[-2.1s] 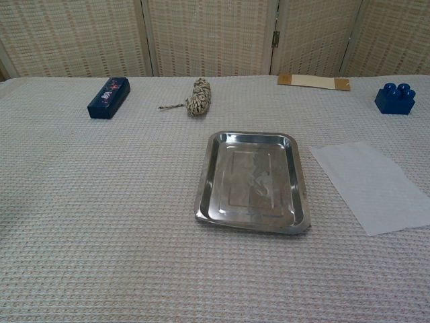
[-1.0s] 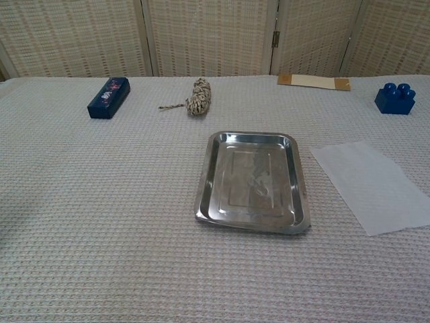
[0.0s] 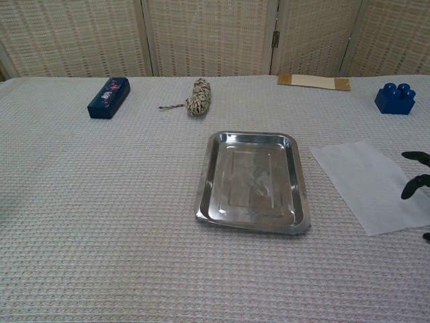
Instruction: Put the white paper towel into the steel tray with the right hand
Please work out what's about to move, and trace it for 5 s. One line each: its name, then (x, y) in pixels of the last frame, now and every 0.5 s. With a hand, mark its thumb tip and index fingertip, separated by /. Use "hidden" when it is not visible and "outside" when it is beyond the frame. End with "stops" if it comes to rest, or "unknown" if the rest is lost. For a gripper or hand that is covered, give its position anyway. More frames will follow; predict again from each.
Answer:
white paper towel: (374, 186) (372, 184) (370, 170) (365, 144) (340, 96) (297, 76) (247, 147) (228, 178) (221, 182) (221, 189) (220, 190)
right robot hand: (423, 236)/(402, 198) (411, 223)/(399, 204) (409, 191)/(403, 183) (407, 140)/(404, 133) (379, 62)/(376, 55) (332, 46)/(329, 39) (290, 147)/(287, 145) (267, 190)/(264, 188) (264, 202)/(241, 167) (267, 216)/(236, 165) (270, 204)/(235, 157)

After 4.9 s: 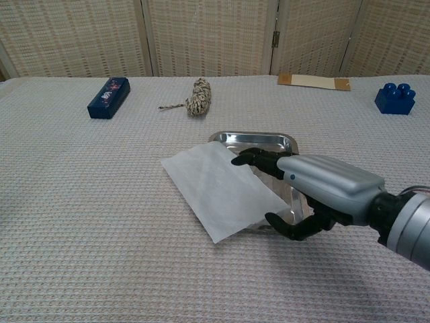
white paper towel: (220, 190) (220, 190) (220, 190) (222, 189) (230, 189) (248, 189) (263, 191) (269, 191) (271, 191) (263, 188) (252, 184)
right robot hand: (266, 215)/(232, 162) (284, 161)/(246, 138) (264, 165)/(239, 155) (251, 177)/(230, 173) (256, 182)/(236, 178) (275, 185)/(254, 180) (289, 182)/(266, 178) (289, 172)/(263, 168) (305, 200)/(273, 196) (301, 221)/(268, 216) (282, 219)/(252, 214)

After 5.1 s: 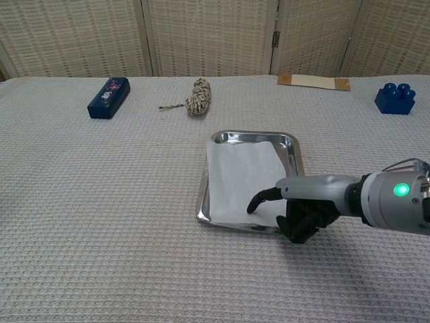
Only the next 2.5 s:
white paper towel: (250, 183) (256, 176) (251, 180) stops
right robot hand: (278, 217)/(249, 213) (283, 209)/(255, 203) (273, 213)/(246, 205) (273, 205)/(244, 197) (314, 155)/(279, 141) (429, 104)/(394, 73)

